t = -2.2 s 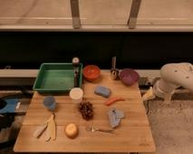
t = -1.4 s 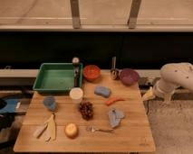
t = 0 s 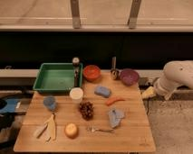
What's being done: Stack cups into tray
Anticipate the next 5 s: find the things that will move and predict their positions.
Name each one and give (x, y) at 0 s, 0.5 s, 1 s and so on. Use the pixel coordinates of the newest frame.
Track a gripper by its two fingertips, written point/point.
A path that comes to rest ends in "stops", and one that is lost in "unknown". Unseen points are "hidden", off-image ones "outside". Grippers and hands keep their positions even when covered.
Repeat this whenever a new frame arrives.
robot's right gripper: (144, 96)/(166, 97) (137, 88)/(156, 88) (124, 82)/(142, 78) (119, 82)/(137, 77) (117, 81)/(135, 76) (116, 78)/(133, 73) (117, 73)/(134, 68) (119, 68)/(135, 63) (119, 69)/(135, 63) (111, 69)/(125, 63) (107, 72)/(120, 65)

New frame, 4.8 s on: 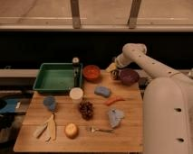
small steel cup: (115, 74) (115, 74) (115, 74) (115, 74) (115, 74) (115, 75) (116, 75) (116, 75) (114, 72) (112, 66) (104, 65)
robot's right gripper: (109, 70)/(122, 64) (105, 74)/(118, 68) (104, 76)/(116, 70) (103, 78)/(114, 72) (105, 77)/(116, 72) (108, 76)/(114, 73) (112, 75)/(112, 75) (113, 75)/(114, 74) (113, 69)/(114, 68) (111, 62)/(112, 62) (103, 64)/(104, 63)

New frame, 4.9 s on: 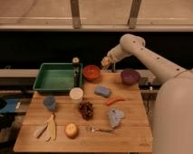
small steel cup: (106, 64) (99, 67) (98, 68) (95, 69) (82, 73) (69, 76) (65, 77) (57, 87) (48, 96) (49, 98) (49, 99)
robot's right gripper: (104, 63)/(105, 62) (99, 67)/(99, 67) (97, 68)/(98, 68) (97, 69)/(98, 68) (81, 72)/(82, 71) (65, 77)/(65, 76) (65, 77)/(66, 76) (55, 85)/(55, 84) (47, 93)/(47, 93) (47, 95)/(47, 95) (47, 97)/(49, 94)

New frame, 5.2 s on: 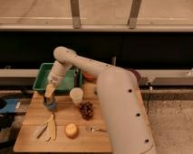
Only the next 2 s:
robot's right gripper: (47, 99)/(49, 93) (47, 100)/(50, 91) (46, 100)/(50, 91) (49, 92)/(53, 81) (55, 83)/(61, 71)

